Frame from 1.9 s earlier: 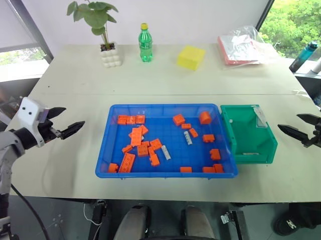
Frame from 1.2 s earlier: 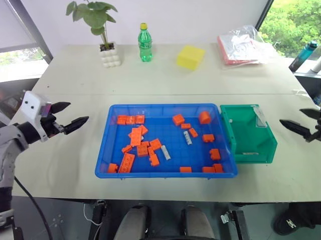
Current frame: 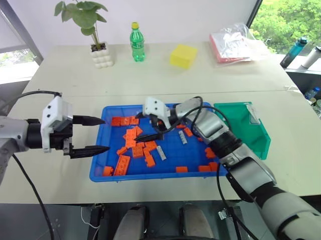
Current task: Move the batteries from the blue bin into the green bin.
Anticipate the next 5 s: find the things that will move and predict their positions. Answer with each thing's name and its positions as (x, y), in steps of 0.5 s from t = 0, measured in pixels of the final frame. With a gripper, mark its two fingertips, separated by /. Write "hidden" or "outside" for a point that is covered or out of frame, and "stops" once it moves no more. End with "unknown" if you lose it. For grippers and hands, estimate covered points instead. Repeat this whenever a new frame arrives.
long orange brick: (130, 138) (130, 138) (131, 138) (146, 123) (160, 123) (164, 125) hidden hidden (164, 125) stops
long orange brick: (133, 134) (132, 134) (132, 134) (133, 134) (133, 134) (133, 134) (131, 135) (129, 138) (129, 138) stops
medium orange brick: (138, 151) (137, 151) (137, 151) (138, 150) (138, 150) (137, 149) (138, 149) (141, 146) (142, 143) (143, 141) (146, 137)
left gripper: (106, 122)/(110, 148) (103, 123)/(109, 149) (105, 118)/(111, 145) (106, 117)/(112, 143) (107, 116)/(114, 141) (108, 119)/(114, 145) (109, 119)/(115, 145) (108, 117)/(115, 142) (110, 115)/(117, 140) (111, 115)/(117, 140) (112, 113)/(117, 138)
right gripper: (135, 117)/(133, 140) (129, 125)/(127, 149) (128, 128)/(126, 147) (143, 114)/(140, 131) (145, 108)/(141, 129) (129, 130)/(132, 152) (123, 139)/(126, 155) (127, 141)/(128, 150) (132, 136)/(134, 145) (132, 134)/(133, 142) (131, 137)/(132, 146)

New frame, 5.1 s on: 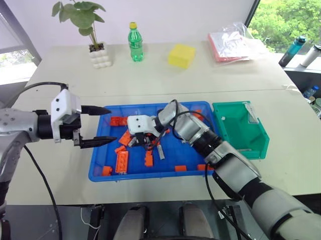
grey battery: (133, 141) (132, 141) (133, 137) (237, 112) (244, 132) hidden hidden hidden hidden (246, 150) (245, 149)
grey battery: (160, 152) (160, 152) (160, 152) (164, 152) (164, 151) (163, 151) (164, 151) (164, 151) (172, 148) (239, 111) (236, 137)
long orange brick: (164, 125) (162, 125) (163, 125) (167, 125) (167, 125) (165, 125) (166, 125) (167, 125) stops
long orange brick: (127, 136) (124, 133) (123, 133) (128, 132) (128, 131) (127, 131) (127, 131) (127, 131) (127, 131) (131, 130) (130, 130)
long orange brick: (122, 162) (121, 162) (121, 162) (125, 160) stops
medium orange brick: (147, 136) (148, 134) (148, 134) (152, 134) (151, 134) (150, 134) (151, 134) stops
square orange brick: (155, 140) (155, 140) (156, 140) (161, 140) (161, 140) (159, 140) (160, 140) stops
left gripper: (112, 112)/(117, 138) (111, 111)/(117, 137) (111, 111)/(117, 136) (121, 114)/(127, 138) (127, 113)/(133, 138) (128, 114)/(134, 140) (129, 116)/(135, 142) (130, 118)/(135, 143) (129, 113)/(135, 139) (131, 113)/(136, 138) (136, 110)/(140, 136)
right gripper: (131, 137)/(132, 146) (129, 136)/(131, 145) (133, 134)/(134, 140) (235, 112)/(234, 115) (257, 104)/(245, 112) (227, 104)/(215, 115) (195, 124)/(185, 136) (169, 140)/(161, 152) (171, 143)/(168, 149) (236, 106)/(233, 110) (240, 105)/(228, 113)

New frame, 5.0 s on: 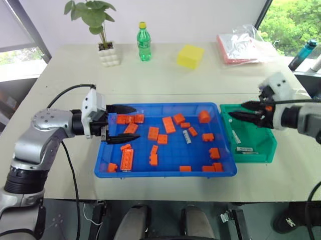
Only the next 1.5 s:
grey battery: (187, 137) (188, 137) (188, 131) (189, 124)
right gripper: (240, 105)/(228, 113) (196, 132)/(187, 140) (193, 129)/(186, 135) (191, 123)/(188, 127)

